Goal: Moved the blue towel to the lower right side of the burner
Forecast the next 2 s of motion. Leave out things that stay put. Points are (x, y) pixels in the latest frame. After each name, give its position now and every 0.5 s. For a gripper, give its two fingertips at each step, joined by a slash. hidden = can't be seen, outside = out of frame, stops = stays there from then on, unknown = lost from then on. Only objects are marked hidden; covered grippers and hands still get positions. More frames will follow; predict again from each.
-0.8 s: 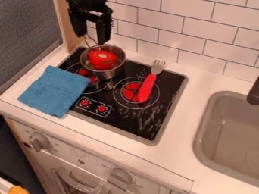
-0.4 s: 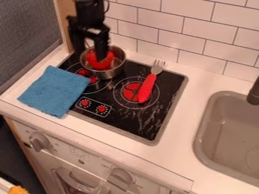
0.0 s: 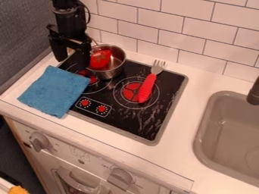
blue towel: (54, 91) (55, 92) (57, 94) (100, 114) (114, 119)
black robot gripper: (62, 60)/(83, 68) (58, 78)/(79, 88) (60, 81)/(81, 91) (107, 101)/(127, 116) (134, 105)/(158, 122)

